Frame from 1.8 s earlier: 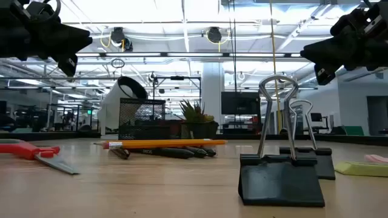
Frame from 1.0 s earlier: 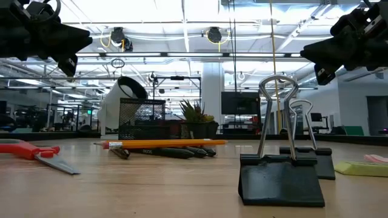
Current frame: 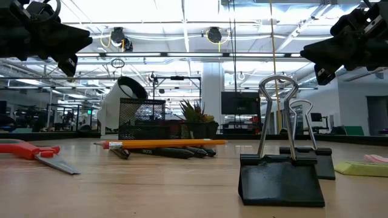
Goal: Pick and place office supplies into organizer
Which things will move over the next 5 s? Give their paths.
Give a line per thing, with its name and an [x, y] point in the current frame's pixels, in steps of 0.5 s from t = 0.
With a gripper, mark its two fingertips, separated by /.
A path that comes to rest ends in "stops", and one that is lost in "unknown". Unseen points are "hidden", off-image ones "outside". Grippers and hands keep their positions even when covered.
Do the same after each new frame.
robot's left gripper: [93, 40]/[89, 35] [93, 40]/[89, 35] [93, 40]/[89, 35] [93, 39]/[90, 35] [94, 29]/[91, 24] [94, 21]/[91, 16] [90, 8]/[87, 3] [92, 13]/[89, 8] [92, 14]/[89, 8] [93, 15]/[90, 10] [93, 17]/[91, 12]
robot's right gripper: [304, 61]/[302, 64] [304, 61]/[302, 64] [304, 56]/[301, 59] [304, 63]/[302, 67] [323, 0]/[322, 1] outside outside [320, 37]/[301, 55] [308, 97]/[290, 108] [301, 115]/[285, 122] [299, 123]/[296, 124]

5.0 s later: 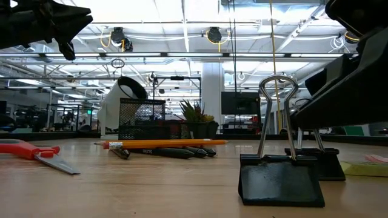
black binder clip: [313, 147] [274, 123] [217, 96] [183, 78] [170, 61] [169, 60] [170, 73] [155, 89] [146, 110] [148, 119] [146, 124]
robot's left gripper: [93, 17]/[91, 12] [93, 17]/[91, 12] [94, 21]/[92, 16] [98, 29]/[95, 24] [108, 39]/[106, 34] [123, 53]/[118, 39] [137, 29]/[133, 14] [126, 3]/outside outside outside outside
robot's right gripper: [299, 123]/[296, 124] [264, 105]/[263, 105] [207, 83]/[207, 84] [179, 59]/[179, 60] [168, 50]/[168, 50] [169, 41]/[169, 42] [174, 68]/[174, 68] [149, 72]/[150, 72] [149, 106]/[149, 106] [142, 104]/[148, 104] [130, 93]/[138, 91]

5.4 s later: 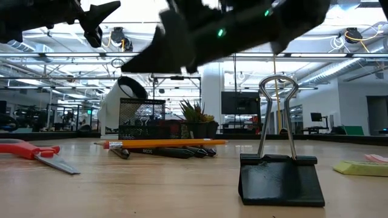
black binder clip: [281, 151] [281, 151] [281, 151] [281, 151] [281, 151] [281, 151] [281, 151] [279, 151] [272, 147] [222, 108] [169, 94]
robot's left gripper: [120, 2]/outside [121, 6]/outside [122, 8]/outside [122, 17]/outside [122, 18]/[114, 1] [122, 20]/[115, 3] [122, 21]/[115, 4] [122, 21]/[115, 5] [122, 21]/[115, 5] [122, 22]/[115, 5] [121, 14]/outside
robot's right gripper: [123, 66]/[131, 67] [135, 30]/[138, 42] outside outside [285, 5]/[261, 37] [290, 39]/[263, 67] [293, 99]/[266, 114] [273, 112]/[257, 120] [263, 118]/[262, 118] [213, 82]/[213, 83] [167, 83]/[167, 83]

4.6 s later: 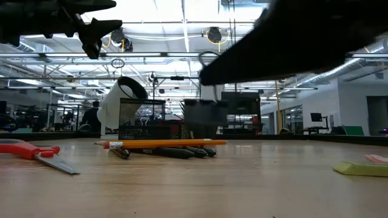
black binder clip: [206, 96] [160, 94] [149, 87] [154, 99] [157, 106] [159, 109] [158, 121] [159, 129] stops
robot's left gripper: [122, 21]/[115, 5] [118, 9]/outside outside outside [111, 2]/outside [112, 2]/outside [112, 3]/outside [112, 7]/outside [112, 12]/outside [110, 43]/[104, 25] [84, 18]/outside
robot's right gripper: [201, 76]/[201, 76] [158, 81]/[158, 81] [150, 79]/[150, 79] [157, 91]/[157, 91] [157, 98]/[158, 98] [160, 101]/[160, 101] [157, 100]/[160, 101] [153, 100]/[155, 101] [141, 83]/[143, 85] [155, 95]/[156, 95] [200, 90]/[199, 92]

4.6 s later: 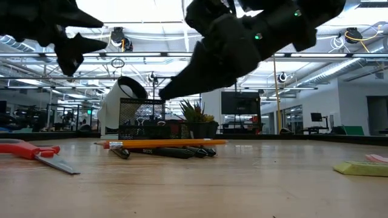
black binder clip: hidden hidden hidden hidden hidden hidden hidden [39, 124] [83, 91] [136, 67] [132, 92]
robot's left gripper: [107, 43]/[101, 24] outside [60, 36]/outside [29, 17]/outside outside outside outside outside [99, 82]/[100, 82] [137, 60]/[137, 60] [131, 86]/[131, 86]
robot's right gripper: [162, 95]/[163, 96] [211, 89]/[210, 91] [222, 74]/[219, 76] [257, 103]/[251, 105] [265, 98]/[258, 101] [265, 98]/[258, 101] [266, 100]/[259, 103] [266, 100]/[259, 103] [266, 102]/[259, 104] [268, 107]/[261, 109] [272, 112]/[265, 114]

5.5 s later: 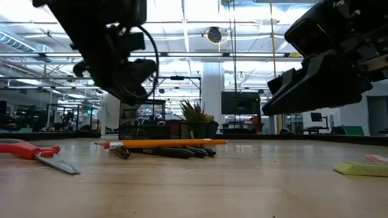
black binder clip: [129, 110] [133, 125] [133, 129] stops
robot's left gripper: [131, 102]/[132, 102] [132, 115]/[134, 116] [136, 111]/[139, 111] [149, 69]/[153, 66] outside outside [117, 14]/[112, 6] [121, 15]/[117, 8] stops
robot's right gripper: [272, 109]/[265, 111] [274, 111]/[266, 113] [274, 111]/[266, 113] [280, 110]/[272, 112] [283, 96]/[273, 100] [302, 81]/[290, 87] outside [386, 76]/[353, 82] outside/[355, 138] outside/[357, 158] outside/[374, 184]

